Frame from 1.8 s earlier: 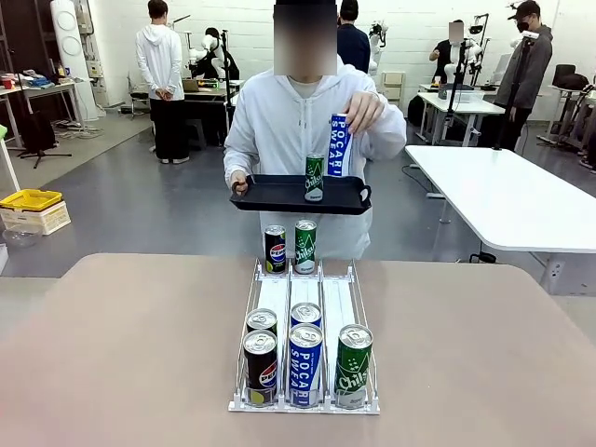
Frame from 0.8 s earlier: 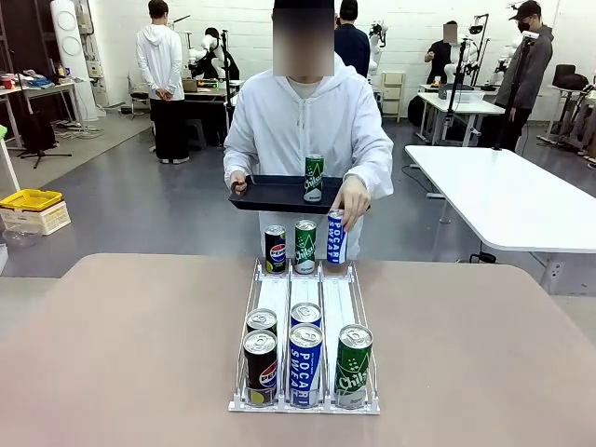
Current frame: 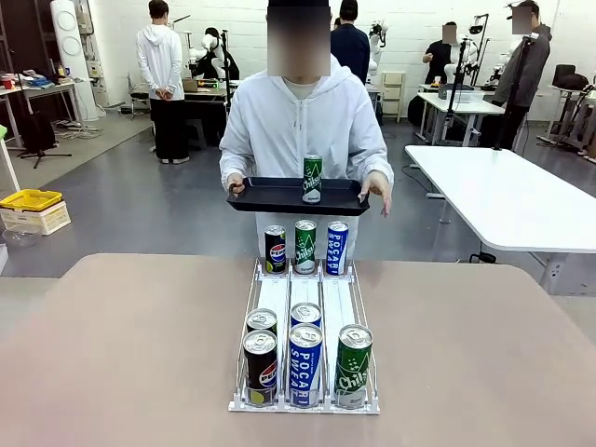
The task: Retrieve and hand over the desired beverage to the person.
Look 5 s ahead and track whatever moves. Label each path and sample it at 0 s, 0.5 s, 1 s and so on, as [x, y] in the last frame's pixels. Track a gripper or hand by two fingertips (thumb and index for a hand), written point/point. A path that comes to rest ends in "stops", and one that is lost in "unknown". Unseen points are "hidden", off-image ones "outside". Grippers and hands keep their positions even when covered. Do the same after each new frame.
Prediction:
black serving tray: [298, 196] [296, 199] [296, 200] [298, 195] [303, 189] [306, 187] stops
human hand on the right: [361, 198]/[385, 214] [359, 189]/[363, 203] [360, 190]/[362, 204] [361, 184]/[364, 199] [364, 176]/[367, 192] [367, 172]/[370, 189] stops
robot's left gripper: [2, 141]/outside [149, 212]/[120, 217] [251, 288]/[194, 279] [275, 288]/[218, 286] [277, 289]/[218, 286] [275, 289]/[217, 286] [278, 298]/[220, 293] [300, 324]/[241, 317] [329, 324]/[271, 322] [336, 325]/[281, 322] [340, 335]/[284, 330]

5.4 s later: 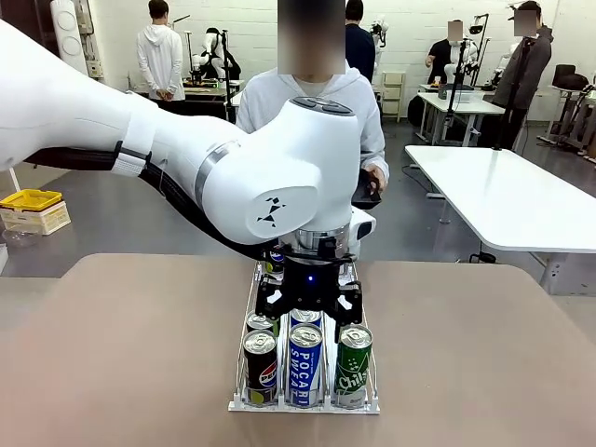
blue Pocari Sweat can: [305, 342] [305, 342] [305, 342] [305, 342] [305, 342] [305, 342] [305, 341] [293, 292] [283, 232] [285, 207] [287, 206]
human hand on the left: [242, 183]/[244, 189] [242, 183]/[244, 189] [242, 183]/[244, 189] [242, 183]/[244, 189] [242, 183]/[244, 189] [242, 183]/[244, 189] [242, 183]/[244, 189] [242, 180]/[244, 189] [241, 175]/[242, 186] [237, 172]/[240, 184] [231, 178]/[234, 191]
human hand on the right: [369, 171]/[373, 188] [369, 171]/[373, 188] [369, 171]/[373, 188] [369, 172]/[373, 189] [369, 172]/[374, 189] [370, 172]/[374, 190] [370, 172]/[374, 190] [371, 172]/[375, 189] [373, 170]/[376, 187] [380, 167]/[382, 187] [388, 174]/[392, 197]
robot's left gripper: [334, 338]/[279, 333] [327, 335]/[273, 331] [328, 337]/[274, 333] [329, 338]/[276, 333] [306, 340]/[303, 340] [316, 340]/[296, 337] [317, 341]/[294, 338] [311, 284]/[274, 278] [306, 188]/[268, 185] [306, 170]/[270, 169] [307, 176]/[271, 174]

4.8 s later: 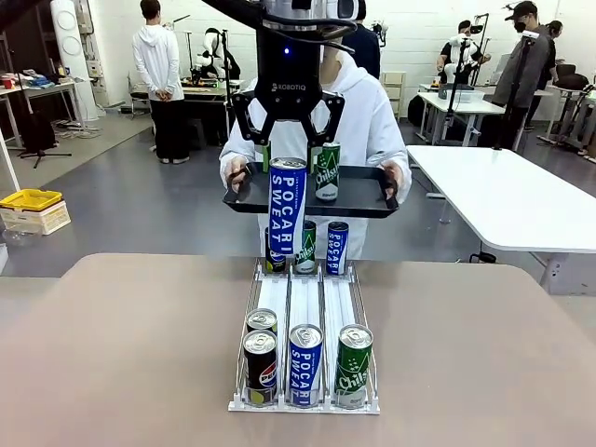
blue Pocari Sweat can: [287, 206] [287, 207] [288, 208] [288, 208] [286, 208] [279, 207] [267, 202] [258, 199] [260, 207] [261, 214] [262, 216]
green Chilsung can: [327, 171] [328, 186] [329, 200] [329, 206] [328, 209] [329, 211] [334, 212] stops
black serving tray: [311, 190] [310, 206] [309, 223] [309, 229] [308, 231] [308, 234] [311, 236] stops
human hand on the left: [235, 172]/[237, 185] [225, 185]/[229, 200] [215, 199]/[220, 214] [212, 204]/[217, 219] [210, 207]/[215, 222] [210, 209]/[215, 224] [213, 209]/[218, 224] [216, 209]/[221, 225] stops
human hand on the right: [386, 167]/[390, 190] [391, 185]/[395, 206] [395, 204]/[400, 223] [396, 209]/[400, 228] [395, 208]/[401, 230] [397, 208]/[403, 232] [401, 213]/[408, 235] [404, 216]/[412, 237] stops
robot's left gripper: [307, 175]/[271, 174] [308, 176]/[271, 174] [308, 176]/[271, 174] [308, 176]/[271, 174] [308, 176]/[271, 174] [290, 174]/[256, 172] [264, 169]/[234, 169] [271, 172]/[244, 175] [276, 180]/[248, 181] [281, 185]/[241, 184] [283, 181]/[239, 180]

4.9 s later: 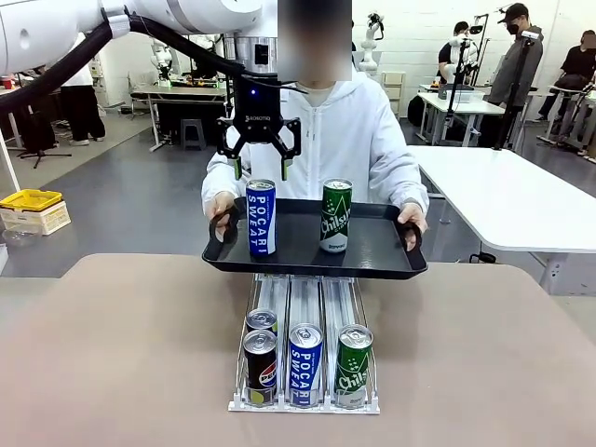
blue Pocari Sweat can: [262, 218] [262, 210] [273, 184] [311, 164] [382, 160] [438, 156] [472, 160] [506, 173] [529, 188] [542, 198] [546, 200]
green Chilsung can: [335, 216] [334, 209] [340, 182] [365, 159] [414, 150] [446, 147] [462, 150] [483, 161] [502, 174] [515, 183] [519, 186]
black serving tray: [315, 239] [314, 232] [322, 204] [348, 181] [397, 172] [430, 168] [451, 168] [479, 180] [502, 193] [518, 202] [521, 205]
human hand on the left: [219, 211]/[223, 226] [220, 204]/[223, 219] [229, 185]/[234, 196] [264, 172]/[269, 183] [333, 170]/[338, 187] [397, 171]/[404, 186] [449, 179]/[452, 191] [495, 195]/[495, 204] [522, 212]/[522, 221] [538, 222]/[541, 233] [542, 223]/[548, 234]
human hand on the right: [401, 220]/[410, 239] [399, 214]/[407, 232] [397, 188]/[406, 202] [406, 165]/[415, 176] [429, 154]/[441, 163] [437, 145]/[445, 151] [438, 149]/[439, 153] [451, 160]/[450, 164] [470, 171]/[467, 175] [483, 178]/[480, 183] [486, 181]/[482, 185]
robot's left gripper: [282, 183]/[241, 182] [285, 176]/[237, 175] [246, 117]/[188, 111] [178, 143]/[128, 134] [163, 153]/[115, 146] [163, 150]/[115, 142] [163, 150]/[114, 141] [101, 129]/[61, 135] outside outside outside

